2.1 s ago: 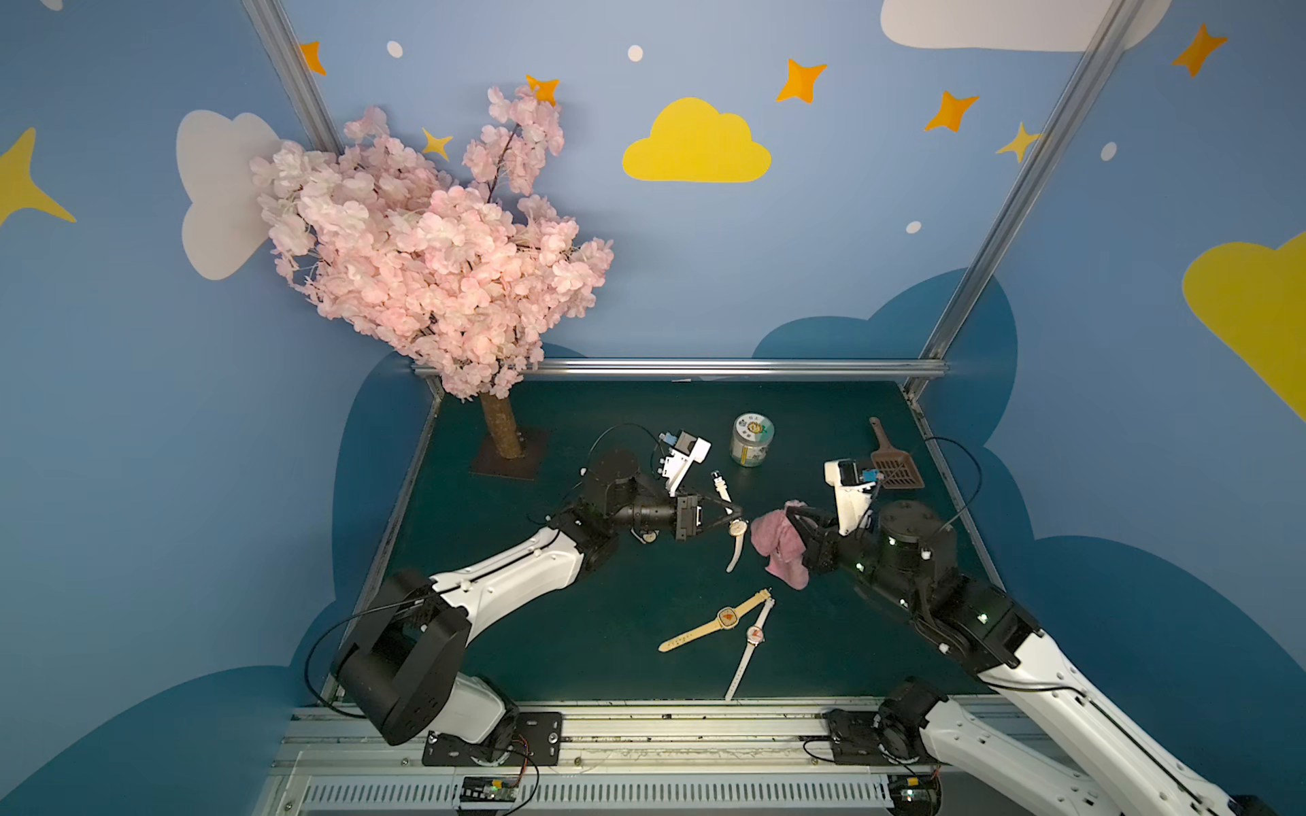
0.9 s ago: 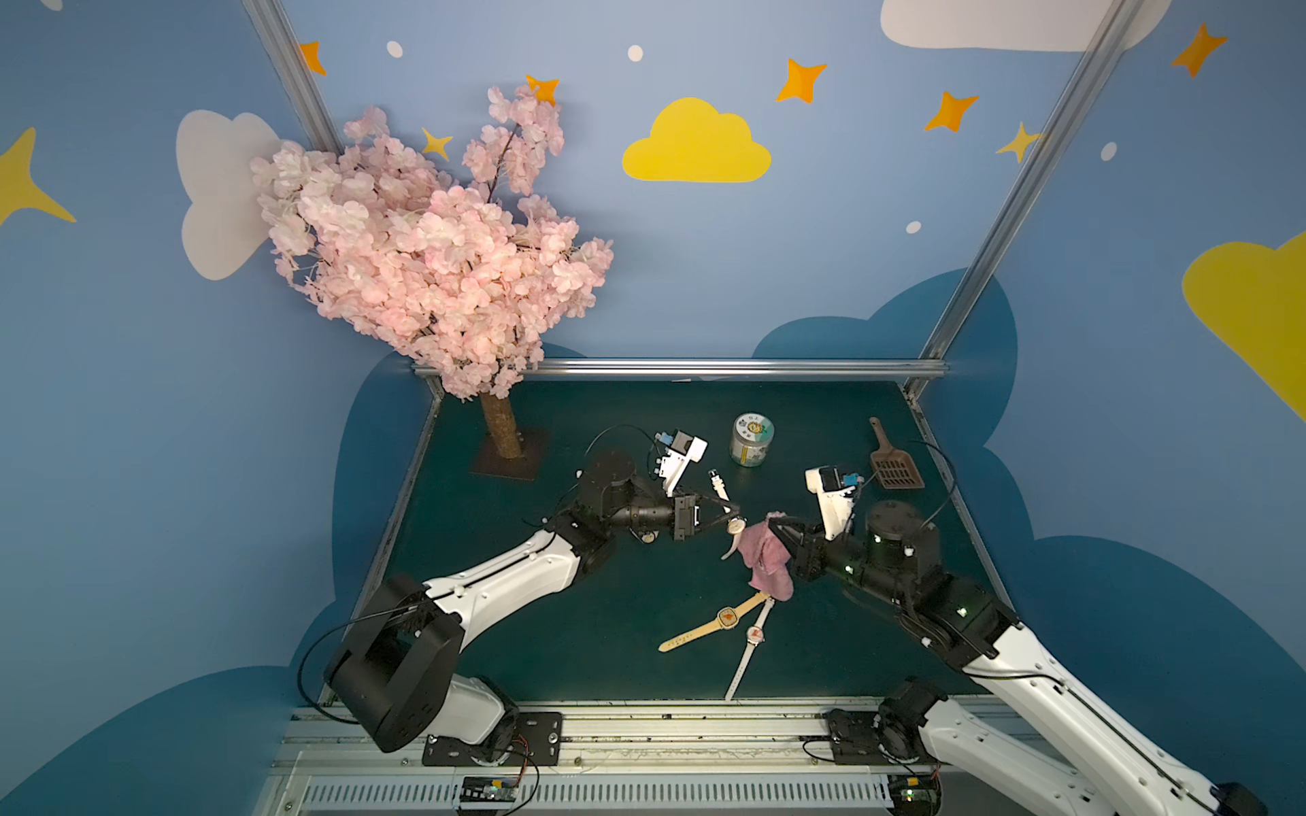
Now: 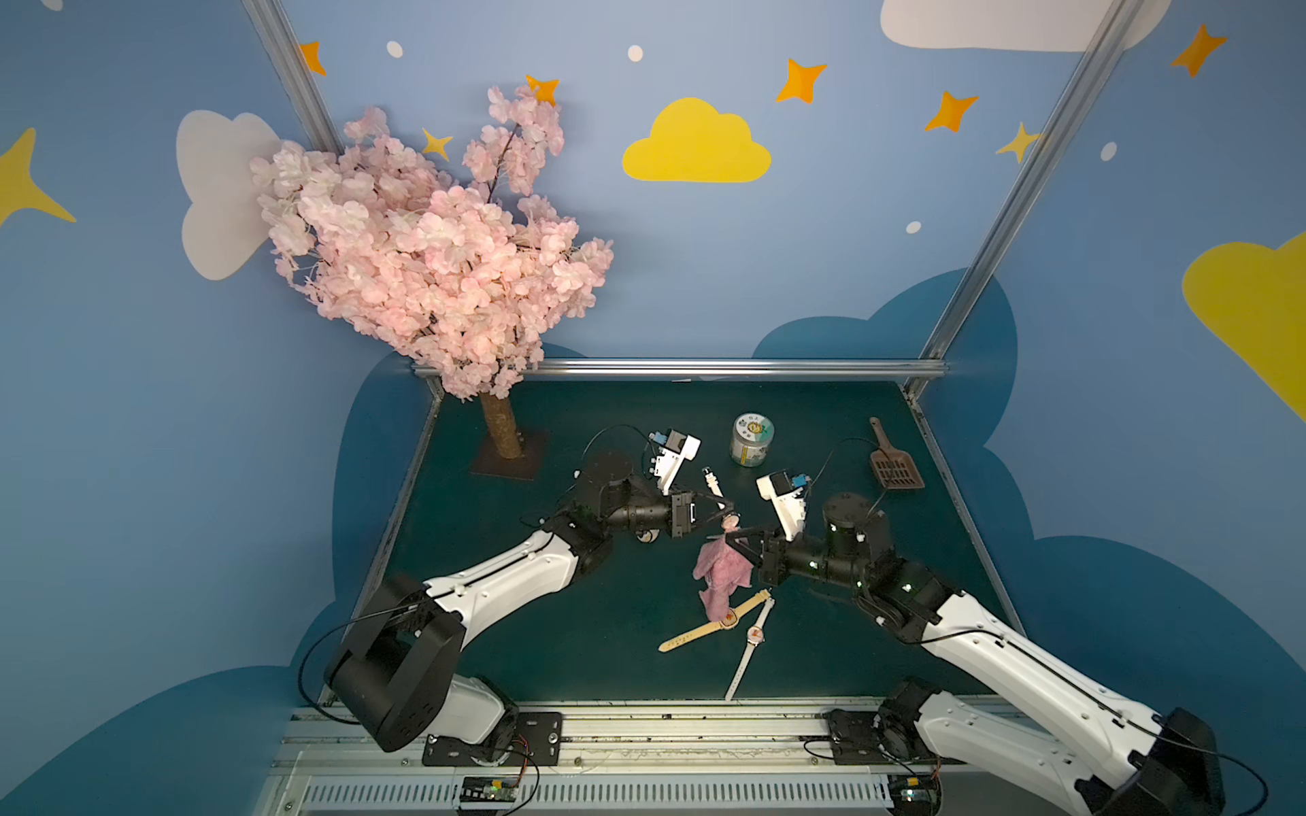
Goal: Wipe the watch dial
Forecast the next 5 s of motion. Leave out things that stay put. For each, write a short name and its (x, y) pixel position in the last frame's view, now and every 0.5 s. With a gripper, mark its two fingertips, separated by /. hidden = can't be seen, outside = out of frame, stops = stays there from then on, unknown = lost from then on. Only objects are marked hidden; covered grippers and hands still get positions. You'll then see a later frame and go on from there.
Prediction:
pink cloth: (722, 573) (761, 565) (724, 567) (738, 565) (736, 567) (716, 567) stops
right gripper: (724, 534)/(724, 541) (765, 530)/(765, 539) (727, 522)/(727, 528) (740, 528)/(740, 535) (743, 532)/(743, 540) (720, 532)/(720, 539) stops

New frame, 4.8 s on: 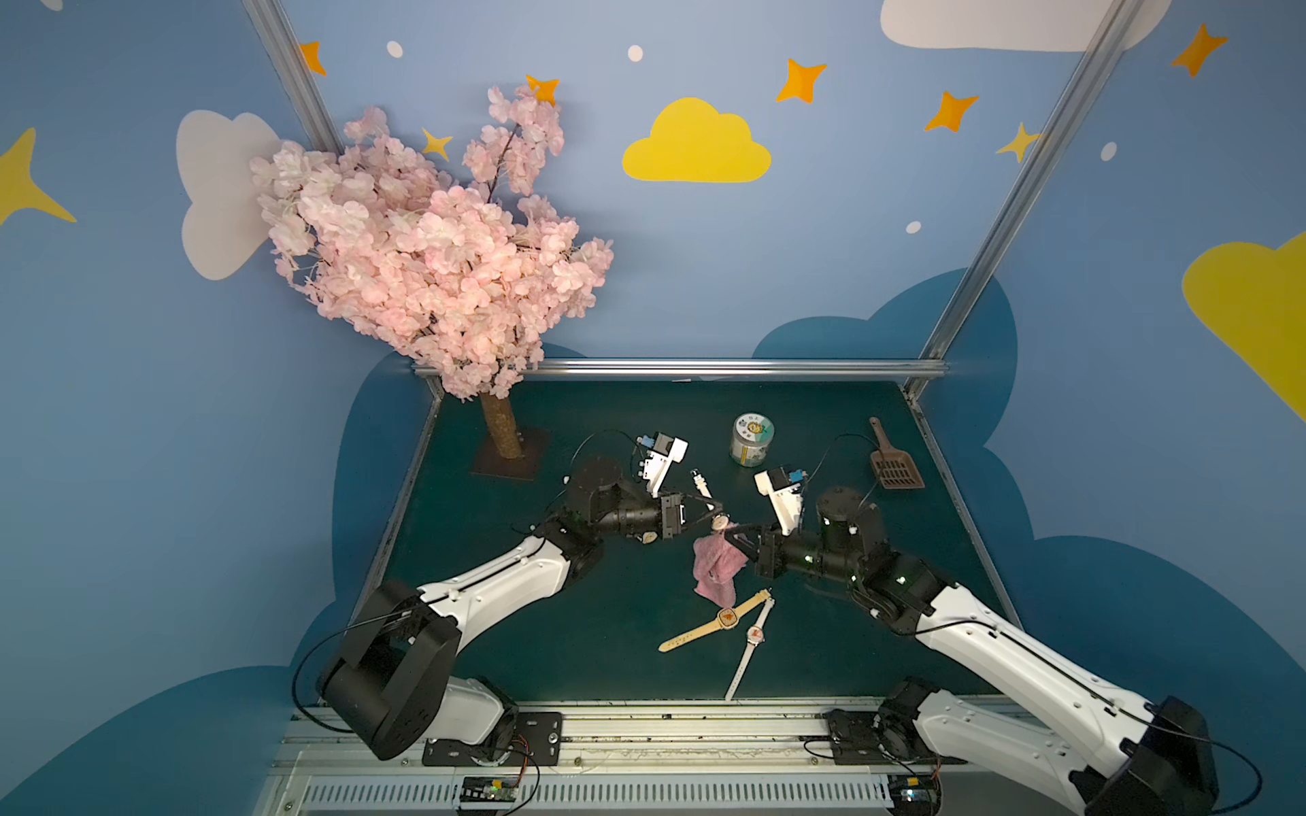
pink cloth: (718, 567) (720, 569) (716, 562) (725, 557) (724, 560) (723, 558) (726, 552) (745, 545) (835, 539) (837, 557) (837, 558)
right gripper: (722, 530)/(722, 537) (724, 526)/(724, 532) (716, 528)/(716, 534) (727, 524)/(727, 531) (723, 522)/(723, 530) (723, 521)/(723, 529) (734, 514)/(734, 522) (761, 506)/(761, 514) (841, 504)/(841, 512) (839, 569)/(835, 577) (845, 566)/(838, 574)

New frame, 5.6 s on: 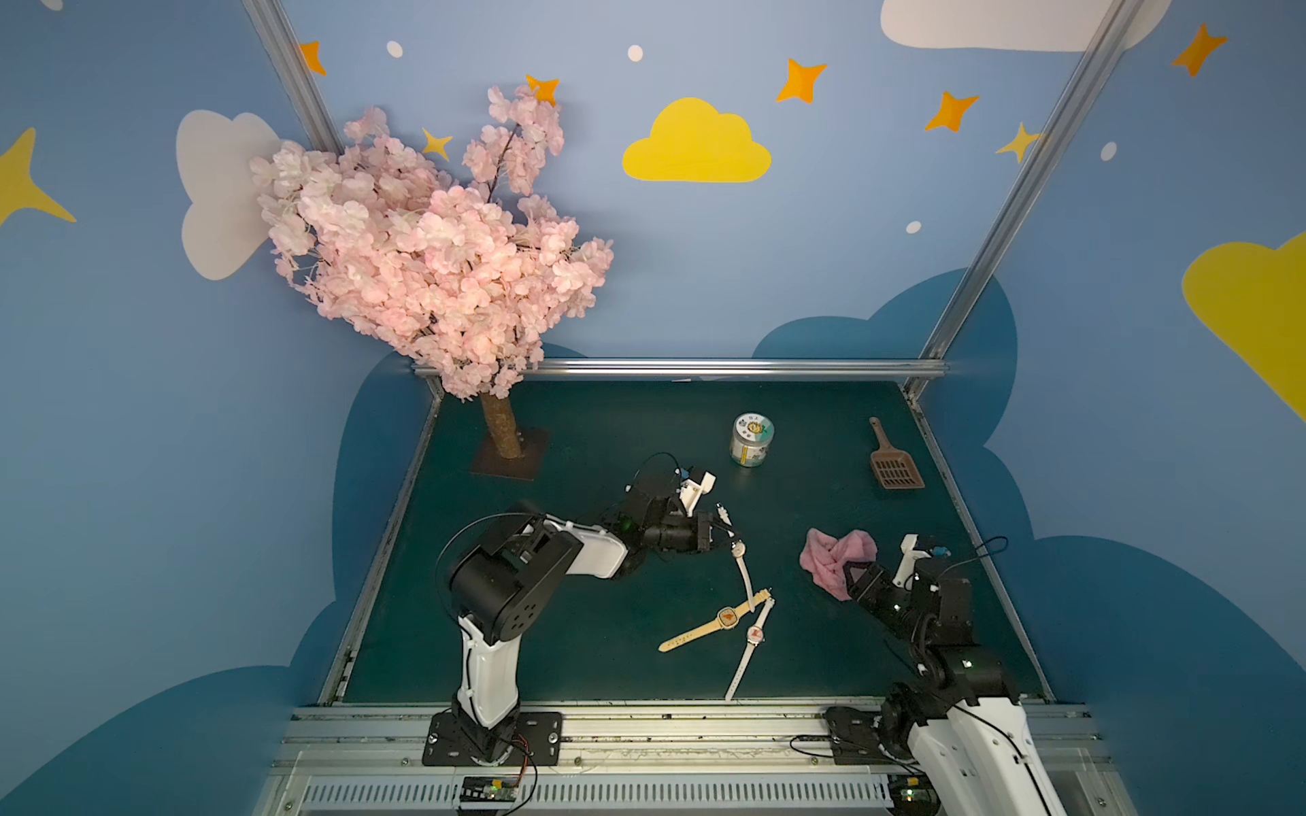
white watch: (739, 551) (722, 549) (712, 557) (712, 557) (712, 557) (712, 557) (712, 557) (712, 557) hidden hidden hidden
left gripper: (735, 528)/(735, 537) (718, 528)/(718, 537) (712, 539)/(708, 547) (712, 537)/(708, 547) (716, 528)/(711, 545) (689, 521)/(684, 541) (663, 526)/(657, 547) (654, 532)/(648, 553) stops
right gripper: (853, 563)/(843, 569) (857, 569)/(845, 575) (857, 569)/(845, 575) (859, 569)/(847, 575) (851, 556)/(837, 563) (778, 573)/(775, 590) (727, 581)/(736, 598) (716, 578)/(732, 588) (720, 584)/(735, 593) (725, 594)/(739, 604) (727, 603)/(741, 613)

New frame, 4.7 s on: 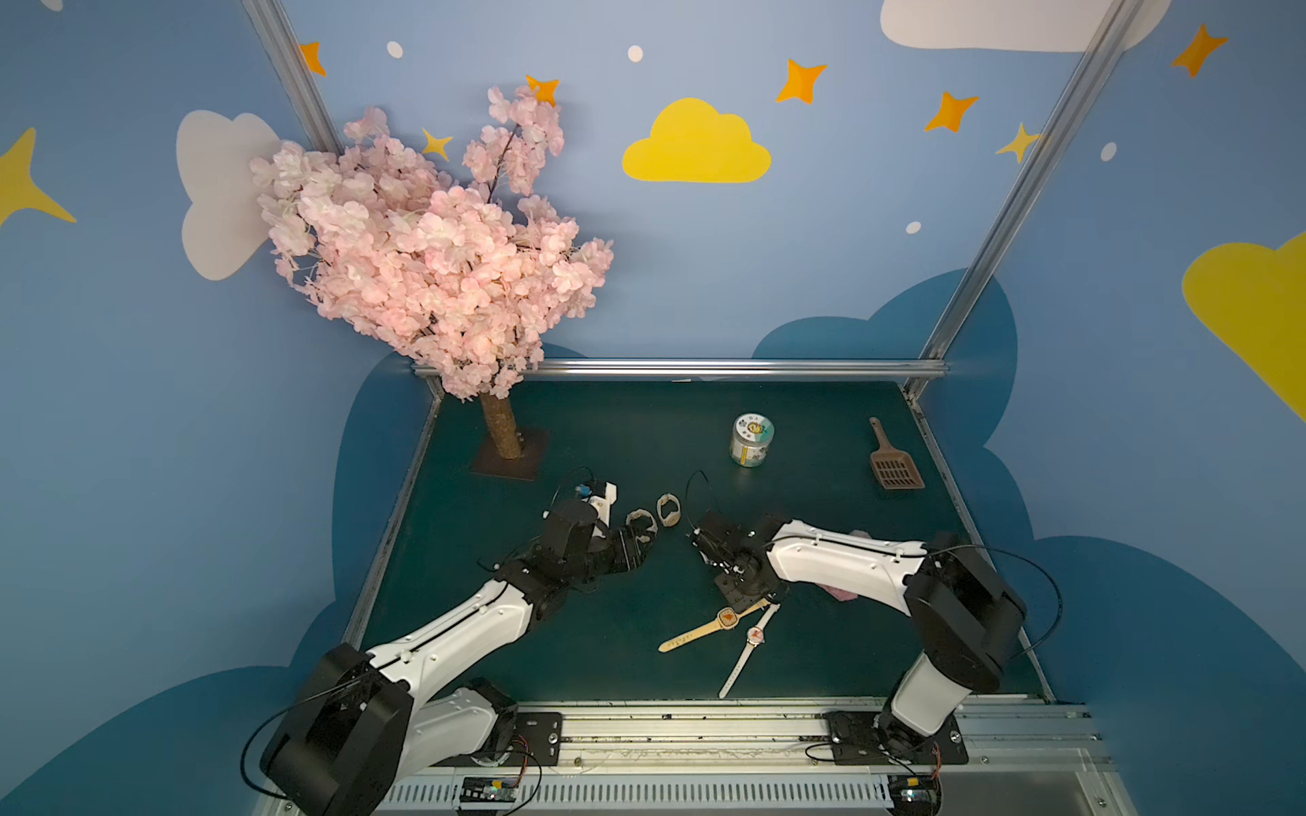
white watch: hidden hidden (728, 583) (726, 580) (722, 564) (716, 537) stops
right gripper: (727, 598)/(741, 608) (725, 606)/(739, 617) (721, 602)/(734, 610) (719, 589)/(731, 590) (719, 574)/(729, 573) (718, 545)/(728, 543) (722, 537)/(735, 539) (730, 559)/(744, 565) (744, 601)/(753, 614) stops

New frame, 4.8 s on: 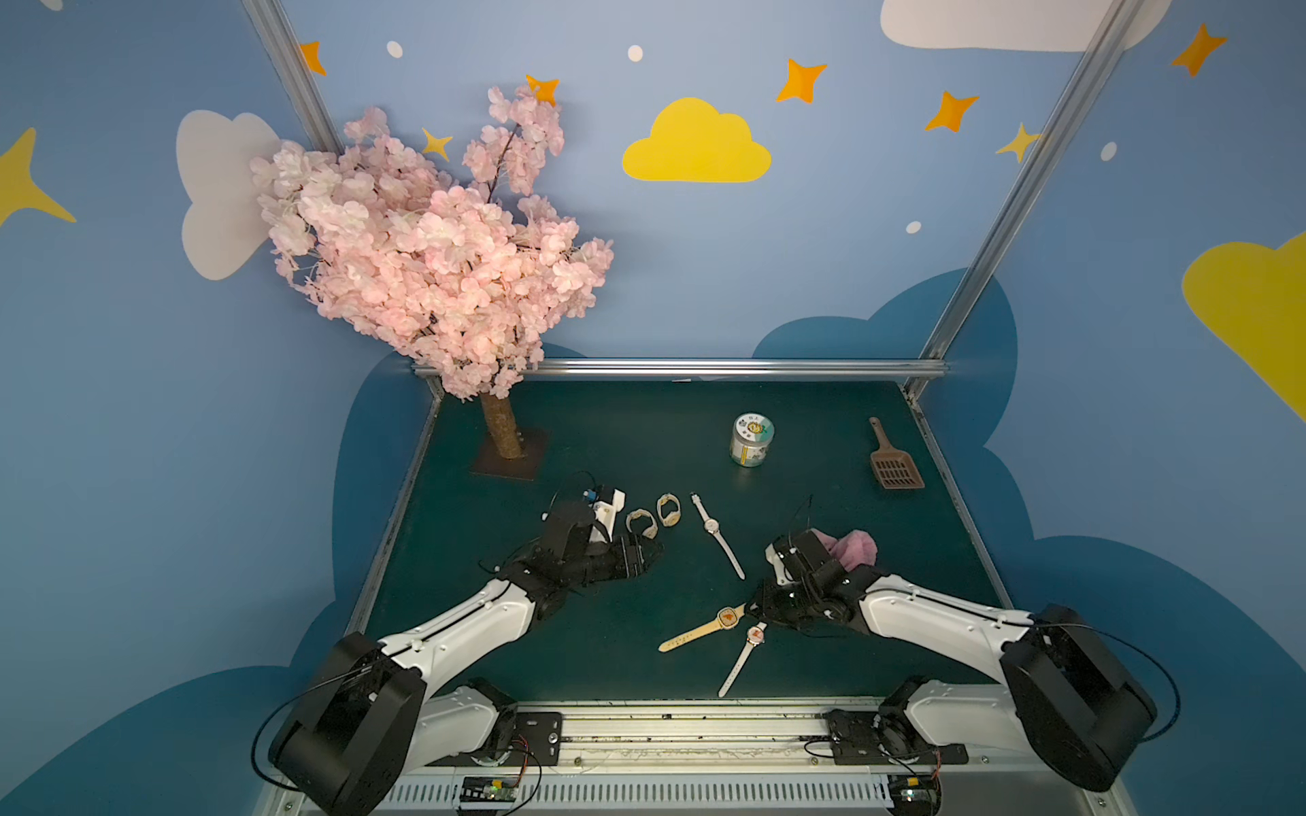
left gripper: (661, 545)/(657, 563) (670, 549)/(666, 566) (680, 553)/(675, 569) (694, 557)/(691, 572) (704, 560)/(701, 574) (706, 561)/(702, 575) (706, 561)/(702, 575) (713, 568)/(709, 580) (734, 588)/(728, 600) stops
right gripper: (747, 602)/(753, 618) (755, 601)/(759, 618) (763, 600)/(765, 618) (769, 596)/(771, 614) (768, 591)/(770, 610) (758, 585)/(760, 602) (747, 579)/(749, 593) (745, 579)/(747, 591) stops

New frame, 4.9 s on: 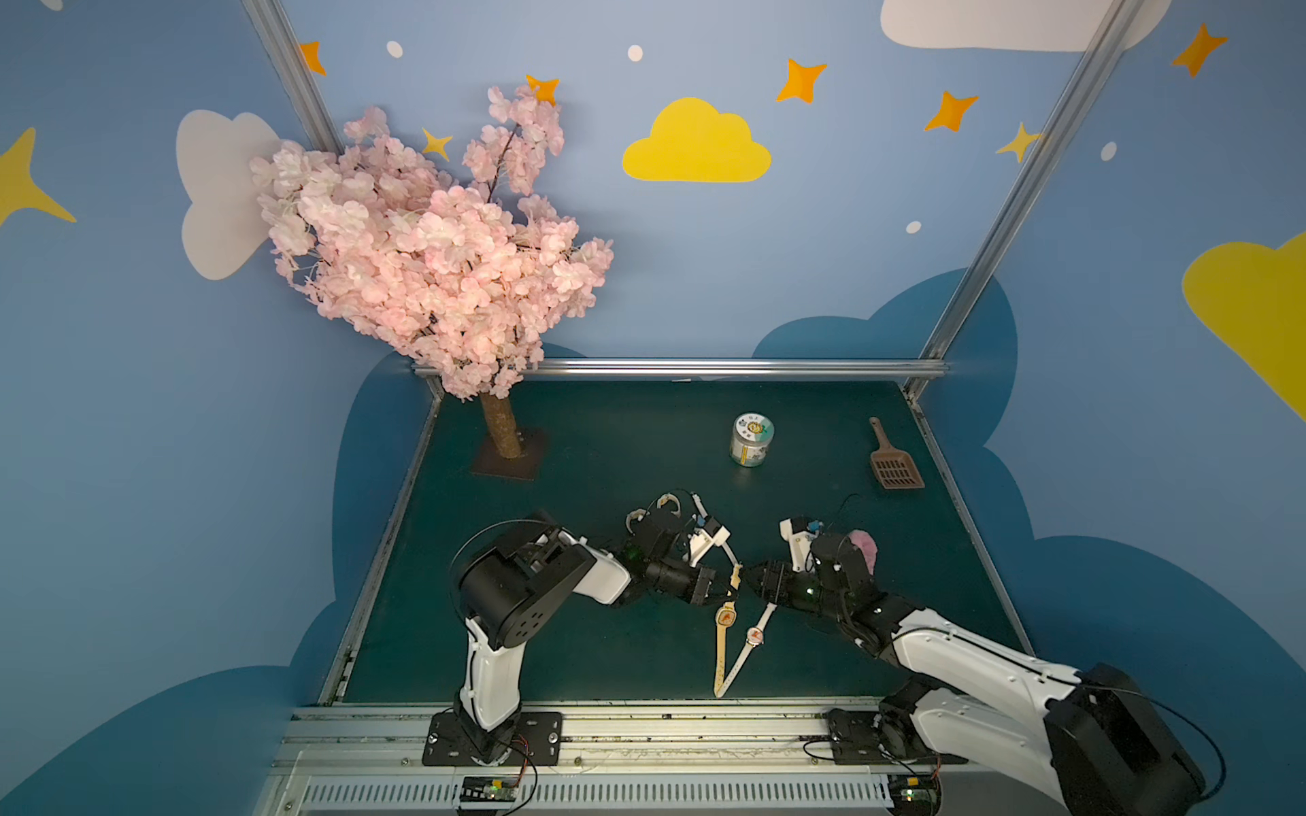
pink cloth: (837, 559) (837, 559) (837, 559) (837, 559) (837, 559) (837, 559) (837, 559) (838, 562) (837, 565) (827, 560) (801, 551)
yellow watch: (724, 622) (727, 610) (729, 616) (734, 619) (736, 619) (727, 604) (698, 553) (684, 544) (680, 543) (687, 532) (704, 518)
left gripper: (741, 594)/(737, 600) (743, 588)/(741, 594) (745, 598)/(741, 604) (746, 596)/(742, 603) (746, 595)/(743, 601) (736, 583)/(735, 589) (704, 541)/(704, 547) (690, 534)/(690, 540) (686, 533)/(686, 539) (693, 521)/(693, 528) (711, 508)/(711, 514)
right gripper: (739, 573)/(741, 583) (743, 583)/(745, 592) (735, 579)/(735, 587) (733, 573)/(735, 585) (733, 568)/(735, 583) (745, 560)/(747, 577) (793, 542)/(793, 560) (799, 549)/(809, 564) (803, 554)/(812, 562) (821, 538)/(823, 545) (818, 519)/(818, 527)

